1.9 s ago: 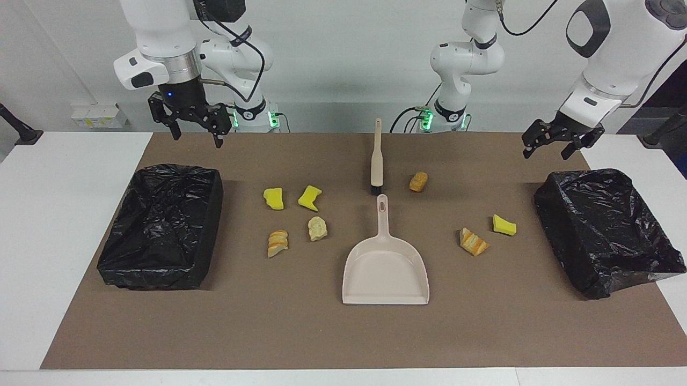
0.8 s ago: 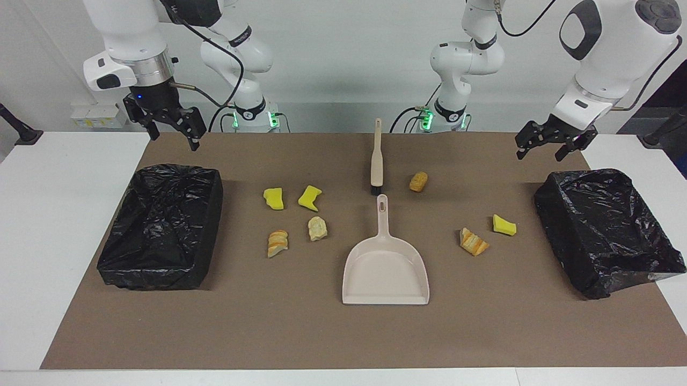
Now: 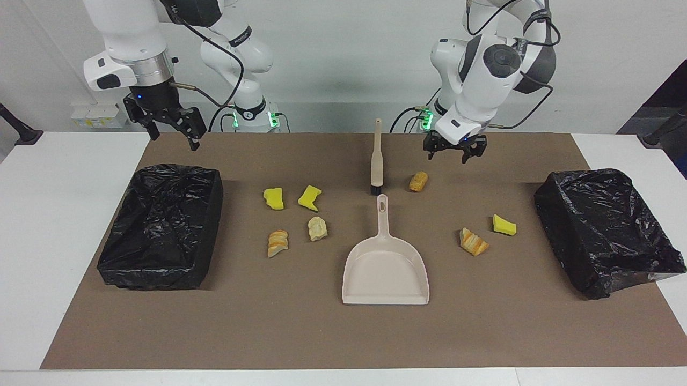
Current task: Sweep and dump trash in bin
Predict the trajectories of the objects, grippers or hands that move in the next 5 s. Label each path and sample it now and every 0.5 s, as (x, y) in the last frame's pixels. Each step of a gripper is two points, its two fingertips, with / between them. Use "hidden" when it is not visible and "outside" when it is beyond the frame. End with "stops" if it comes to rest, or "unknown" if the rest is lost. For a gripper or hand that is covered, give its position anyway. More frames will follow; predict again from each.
beige hand brush: (377, 163) (377, 163) (377, 163) (377, 163) (380, 161) (399, 160) (464, 191) (516, 214) (533, 227) (500, 227) (477, 223)
striped croissant piece: (472, 241) (472, 241) (472, 241) (472, 241) (472, 241) (472, 241) (472, 241) (472, 241) (472, 241) (465, 240) (452, 236)
yellow sponge piece: (503, 225) (503, 225) (503, 225) (503, 225) (503, 225) (503, 225) (503, 225) (503, 225) (500, 224) (481, 218) (460, 211)
robot's left gripper: (433, 158)/(464, 161) (394, 148)/(420, 154) (366, 139)/(391, 145) (368, 140)/(384, 144) (378, 141)/(385, 143) (404, 138)/(412, 139) (458, 167)/(466, 168) (519, 196)/(528, 197) (531, 202)/(540, 203) (493, 204)/(501, 205) (475, 197)/(483, 199)
robot's right gripper: (157, 138)/(194, 148) (157, 138)/(194, 148) (157, 138)/(194, 148) (165, 135)/(202, 144) (201, 150)/(239, 156) (278, 193)/(315, 198) (333, 209)/(366, 213) (355, 219)/(386, 221) (365, 219)/(395, 219) (370, 219)/(390, 220) (376, 216)/(387, 216)

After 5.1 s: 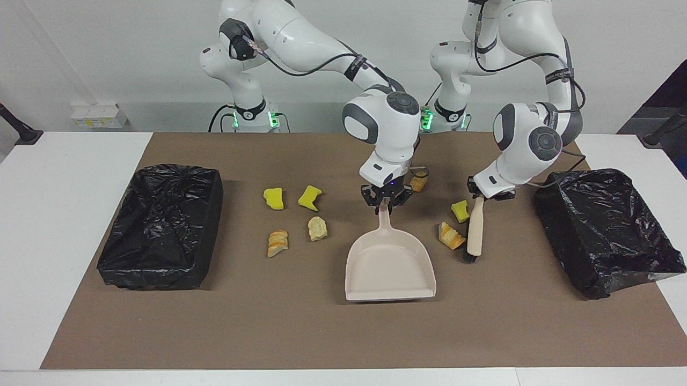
beige dustpan: (390, 259) (397, 238) (399, 226) (379, 216) (371, 210) stops
beige hand brush: (476, 223) (498, 225) (504, 225) (452, 217) (448, 208) (468, 200) (459, 178) (426, 172) (429, 194) (443, 206) (441, 204)
brown bread roll: (419, 181) (419, 181) (419, 181) (419, 181) (419, 181) (419, 181) (418, 182) (413, 186) (405, 200) stops
striped croissant piece: (451, 236) (452, 236) (452, 236) (427, 226) (416, 221) (415, 221) (415, 221) (415, 221) (412, 226) stops
yellow sponge piece: (459, 211) (459, 211) (459, 211) (448, 202) (443, 196) (445, 197) (444, 197) (437, 199) (435, 222) (435, 232) (434, 232)
robot's left gripper: (475, 197)/(483, 199) (492, 199)/(500, 200) (484, 199)/(492, 201) (452, 186)/(460, 190) (449, 179)/(457, 181) (456, 172)/(464, 171) (437, 157)/(444, 153) (400, 163)/(404, 158) (404, 182)/(409, 178) (426, 185)/(433, 182) (430, 182)/(437, 181)
robot's right gripper: (377, 214)/(388, 214) (369, 192)/(379, 189) (353, 192)/(359, 186) (333, 204)/(334, 195) (330, 207)/(329, 198) stops

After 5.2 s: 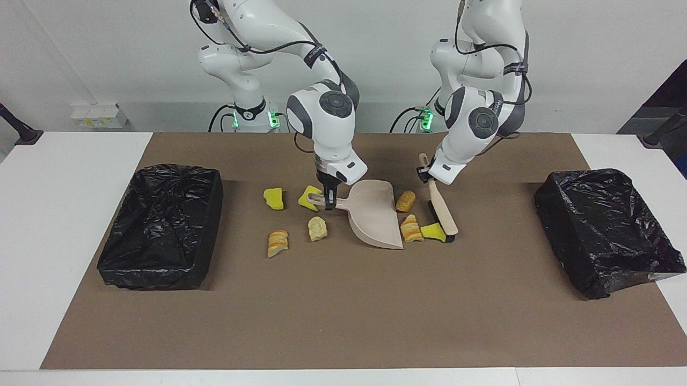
beige dustpan: (371, 212) (371, 212) (370, 213) (368, 214) (349, 214) (298, 207) (257, 203) (188, 201) (139, 200) (138, 198) (124, 188)
beige hand brush: (440, 204) (410, 202) (394, 200) (414, 207) (427, 197) (414, 180) (399, 172) (395, 171) stops
brown bread roll: (406, 200) (399, 198) (387, 196) (379, 199) (363, 197) (317, 189) (279, 183) (212, 183) (174, 188) (190, 197) (194, 203)
striped croissant piece: (411, 228) (381, 221) (362, 215) (361, 216) (342, 216) (291, 210) (251, 205) (182, 201) (147, 202) (171, 210) (180, 218)
yellow sponge piece: (434, 232) (401, 229) (377, 225) (380, 228) (363, 228) (314, 221) (273, 215) (201, 212) (159, 215) (173, 225) (181, 229)
robot's left gripper: (424, 182)/(431, 181) (391, 178)/(398, 178) (385, 179)/(392, 180) (413, 179)/(420, 178) (420, 169)/(427, 168) (396, 154)/(404, 154) (383, 148)/(390, 148) (383, 148)/(390, 148) (384, 149)/(390, 148) (384, 149)/(391, 149) (381, 151)/(398, 150)
robot's right gripper: (329, 209)/(328, 201) (328, 210)/(328, 201) (325, 211)/(325, 203) (325, 214)/(325, 205) (296, 215)/(296, 206) (243, 200)/(245, 191) (152, 199)/(157, 190) (90, 187)/(96, 179) (80, 183)/(87, 174) (86, 171)/(94, 162) (60, 147)/(69, 138)

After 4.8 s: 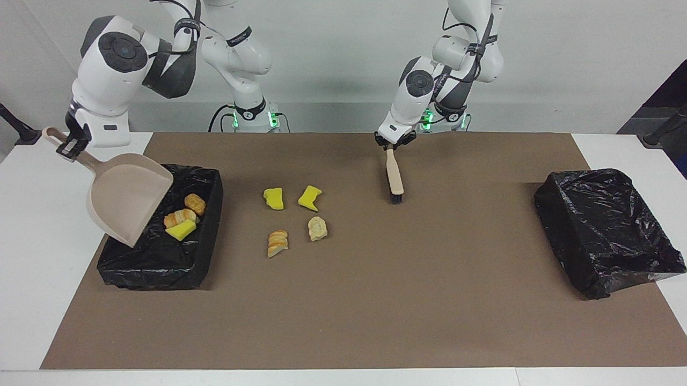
beige dustpan: (124, 192) (124, 182) (167, 204) (224, 228) (270, 248) (345, 262) (397, 267) stops
robot's left gripper: (383, 149)/(393, 149) (391, 160)/(416, 159) (433, 182)/(462, 179) (485, 188)/(517, 187) (496, 179)/(530, 180) (498, 178)/(532, 180) (497, 175)/(532, 178) (497, 175)/(532, 178) (494, 178)/(529, 182) (443, 213)/(476, 219) (390, 219)/(420, 223)
robot's right gripper: (67, 157)/(76, 148) (68, 139)/(77, 131) (122, 154)/(133, 148) (194, 165)/(208, 163) (287, 196)/(300, 196) (356, 214)/(368, 214) (388, 217)/(399, 217) (387, 219)/(400, 219) (371, 222)/(392, 223) (284, 193)/(318, 200) (229, 153)/(264, 160)

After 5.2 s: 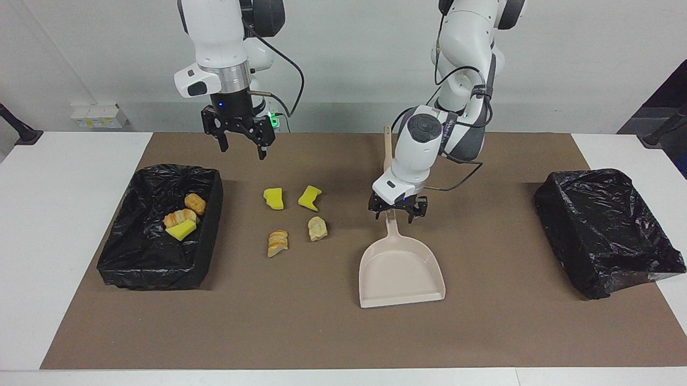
beige dustpan: (400, 268) (400, 268) (400, 268) (398, 269) (431, 274) (470, 279) (478, 273) (468, 262) (460, 251) stops
robot's left gripper: (377, 218)/(407, 221) (379, 220)/(402, 222) (385, 221)/(397, 222) (406, 224)/(417, 225) (464, 230)/(475, 232) (496, 226)/(507, 231) (505, 228)/(515, 236) stops
robot's right gripper: (226, 151)/(261, 158) (210, 154)/(246, 160) (205, 140)/(242, 145) (197, 135)/(236, 140) (203, 136)/(242, 140) (278, 128)/(315, 131) (350, 132)/(382, 133) (375, 142)/(402, 142) (377, 148)/(400, 148) (381, 149)/(395, 149) (383, 150)/(390, 150)

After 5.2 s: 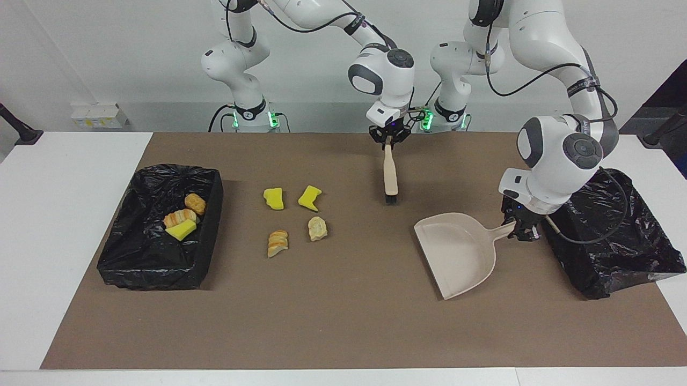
beige dustpan: (458, 250) (453, 249) (426, 243) (390, 227) (374, 219) (374, 219) (378, 220) (384, 225) (389, 230) (380, 227) (376, 225)
beige hand brush: (390, 169) (357, 175) (314, 168) (276, 176) (301, 186) (326, 188) (355, 177) (351, 193) (345, 209) (323, 217) (302, 218)
yellow sponge piece: (274, 198) (274, 198) (274, 198) (276, 199) (301, 214) (325, 213) (368, 205) (375, 217) (380, 228) (374, 225) (369, 222)
yellow sponge piece: (309, 197) (309, 197) (309, 197) (309, 197) (319, 199) (339, 199) (367, 198) (366, 206) (364, 212) (355, 209) (351, 207)
robot's left gripper: (505, 226)/(511, 236) (476, 225)/(480, 235) (447, 215)/(450, 224) (430, 210)/(433, 219) (417, 202)/(420, 210) (417, 202)/(420, 211) (421, 206)/(424, 214) (428, 209)/(432, 218) (430, 210)/(435, 218) (416, 202)/(421, 210) (414, 199)/(418, 207)
robot's right gripper: (375, 151)/(382, 151) (327, 144)/(334, 147) (286, 144)/(292, 148) (284, 156)/(290, 159) (320, 164)/(326, 167) (353, 156)/(359, 158) (358, 154)/(366, 155) (357, 166)/(364, 166) (341, 183)/(349, 184) (294, 189)/(303, 189) (256, 191)/(264, 191)

